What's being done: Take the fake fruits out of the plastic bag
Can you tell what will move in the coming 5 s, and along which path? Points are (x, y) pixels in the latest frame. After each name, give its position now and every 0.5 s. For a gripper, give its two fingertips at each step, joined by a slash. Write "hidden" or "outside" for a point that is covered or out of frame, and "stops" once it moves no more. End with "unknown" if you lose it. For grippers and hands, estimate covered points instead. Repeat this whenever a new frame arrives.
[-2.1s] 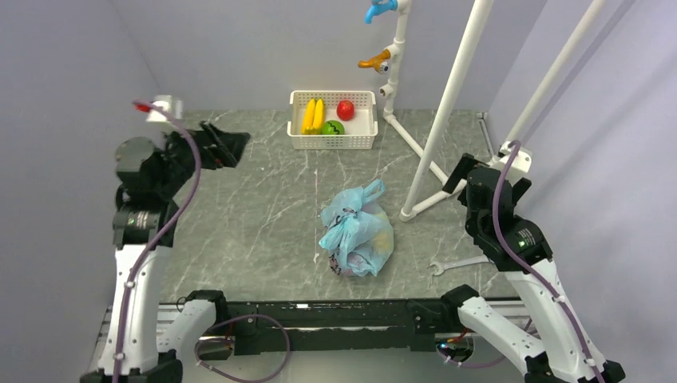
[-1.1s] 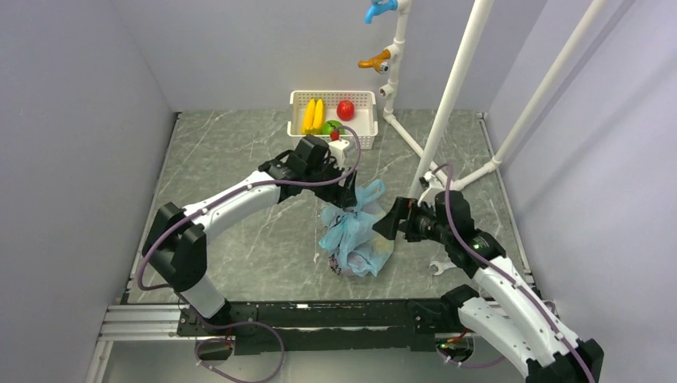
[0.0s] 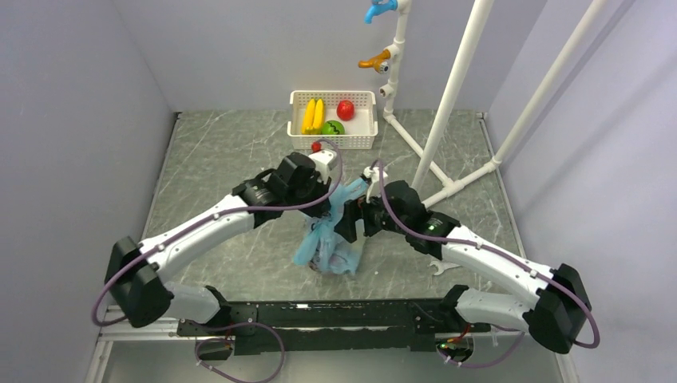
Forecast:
light blue plastic bag: (331, 230) (316, 230) (310, 226) (312, 229) (316, 230) (318, 232) (313, 232) (305, 230) (302, 232) stops
robot's left gripper: (329, 207)/(329, 207) (313, 205)/(313, 205) (308, 203)/(308, 203) (298, 200)/(301, 200) (293, 198)/(314, 208) (311, 211)/(318, 216) (302, 203)/(302, 203) (281, 195)/(281, 195) (276, 195)/(276, 195) (283, 198)/(283, 198) (283, 198)/(283, 198)
robot's right gripper: (335, 228)/(358, 215) (313, 230)/(331, 212) (309, 238)/(320, 225) (323, 223)/(323, 223) (326, 224)/(326, 224) (325, 223)/(325, 223) (325, 222)/(325, 222) (320, 226)/(320, 226) (323, 235)/(328, 230) (288, 228)/(305, 205) (284, 223)/(300, 207)

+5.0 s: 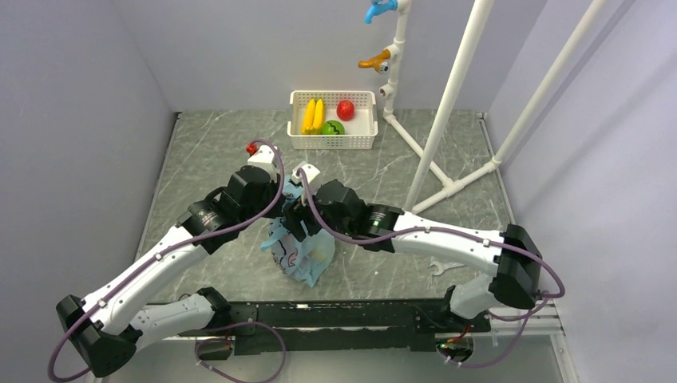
robot's left gripper: (283, 198)/(283, 198) (279, 198)/(279, 198) (259, 201)/(259, 201) (239, 209)/(266, 205) (259, 172)/(290, 180) (269, 199)/(286, 207) (276, 206)/(276, 206) (249, 188)/(249, 188) (261, 185)/(261, 185) (264, 188)/(264, 188) (253, 196)/(276, 200)
robot's right gripper: (284, 223)/(300, 207) (296, 213)/(296, 213) (310, 208)/(310, 208) (332, 211)/(332, 211) (328, 222)/(328, 222) (327, 224)/(327, 224) (329, 223)/(329, 223) (330, 220)/(330, 220) (318, 194)/(336, 179) (304, 204)/(317, 195) (323, 189)/(324, 188)

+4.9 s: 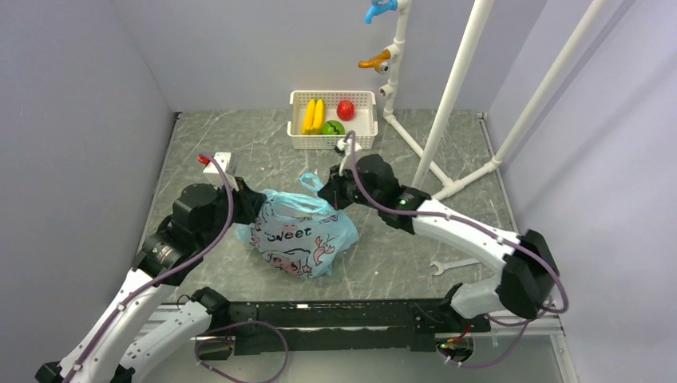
light blue plastic bag: (297, 231) (296, 231) (295, 231) (295, 232) (291, 227) (284, 214) (277, 201) (276, 197) (276, 199) (277, 202) (280, 206)
robot's left gripper: (263, 195)/(265, 195) (267, 174)/(293, 193) (283, 187)/(301, 213) (279, 187)/(279, 187) (209, 147)/(209, 147) (178, 112)/(178, 112) (221, 210)/(223, 209) (208, 201)/(243, 198) (256, 165)/(283, 187) (266, 190)/(279, 202) (229, 198)/(229, 198)
robot's right gripper: (319, 192)/(319, 192) (318, 191)/(318, 191) (320, 191)/(321, 191) (325, 194)/(325, 194) (320, 169)/(320, 169) (308, 100)/(308, 100) (323, 189)/(324, 189) (318, 193)/(318, 193) (316, 197)/(316, 197) stops

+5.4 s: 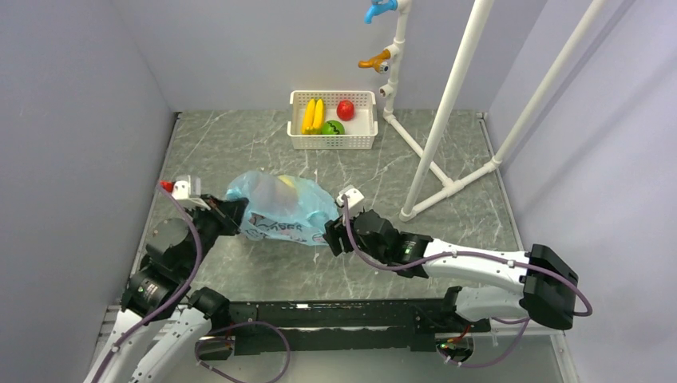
light blue plastic bag: (282, 208) (283, 209) (281, 211) (278, 218) (274, 206) (272, 218) (272, 227) (274, 229) (274, 233) stops
robot's left gripper: (246, 198)/(246, 198) (254, 201)/(254, 201) (249, 205)/(249, 205) (245, 217)/(245, 217) (227, 228)/(227, 228) (216, 227)/(216, 227) (216, 227)/(216, 227) (224, 227)/(224, 227) (200, 244)/(230, 235) (217, 192)/(254, 197) (240, 213)/(269, 225)
robot's right gripper: (323, 234)/(341, 221) (301, 200)/(327, 179) (278, 226)/(278, 226) (277, 240)/(280, 237) (279, 204)/(291, 197) (276, 207)/(299, 188) (286, 253)/(302, 227) (282, 241)/(297, 223) (298, 261)/(303, 254) (298, 271)/(301, 264) (301, 271)/(304, 264)

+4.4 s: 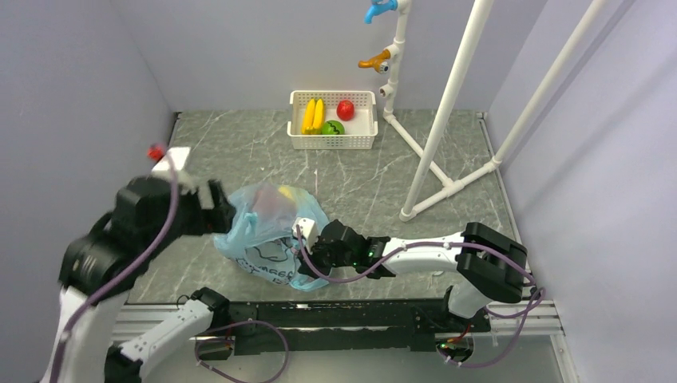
light blue plastic bag: (274, 234) (275, 235) (273, 234) (271, 230) (272, 228) (268, 235) (264, 250) (270, 242) (278, 233) (279, 228) (279, 226)
red oblong fruit: (268, 203) (269, 205) (269, 205) (263, 210) (255, 219) (255, 218) (260, 216) hidden hidden hidden hidden
yellow fake fruit: (288, 194) (288, 194) (288, 195) (287, 196) (285, 197) hidden (285, 211) hidden hidden hidden hidden
robot's left gripper: (197, 208)/(236, 209) (242, 206)/(273, 218) (236, 228)/(236, 228) (221, 206)/(221, 206) (227, 211)/(227, 211) (223, 217)/(223, 217) (215, 239)/(215, 239) (213, 244)/(213, 244) (223, 241)/(223, 241) (227, 239)/(227, 239) (233, 235)/(233, 235)
robot's right gripper: (298, 271)/(301, 264) (301, 272)/(304, 265) (305, 260)/(309, 254) (315, 241)/(320, 236) (271, 225)/(276, 217) (252, 232)/(252, 232) (252, 290)/(259, 270) (262, 229)/(281, 211) (267, 232)/(288, 210) (276, 231)/(293, 211) (267, 216)/(287, 195)

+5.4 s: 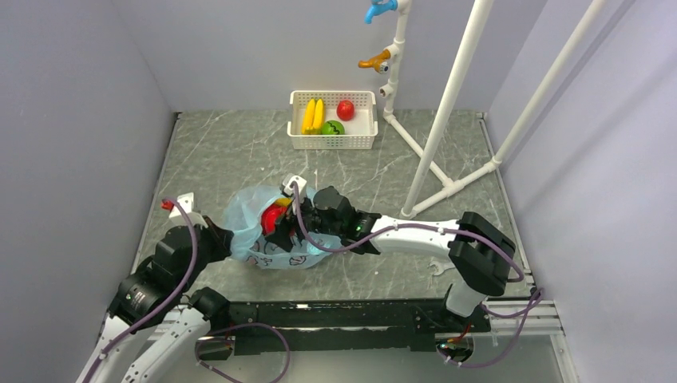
light blue plastic bag: (280, 227) (281, 228) (281, 227) (281, 227) (281, 227) (281, 227) (281, 227) (281, 228) (281, 228) (278, 229) (273, 243)
large red tomato: (275, 221) (288, 219) (306, 153) (325, 122) hidden hidden hidden (359, 121) stops
robot's left gripper: (231, 232)/(231, 232) (223, 230)/(223, 230) (227, 228)/(227, 228) (229, 226)/(229, 226) (230, 226)/(230, 226) (231, 225)/(231, 225) (232, 225)/(232, 225) (232, 226)/(232, 226) (235, 226)/(235, 226) (227, 230)/(227, 230) (233, 259)/(233, 259)
robot's right gripper: (266, 237)/(280, 213) (275, 245)/(286, 219) (290, 142)/(319, 126) (317, 131)/(341, 121) (343, 112)/(367, 107) (342, 118)/(367, 111) (313, 134)/(341, 123) (285, 202)/(299, 190) (270, 222)/(280, 212) (268, 233)/(283, 214) (270, 267)/(286, 243)

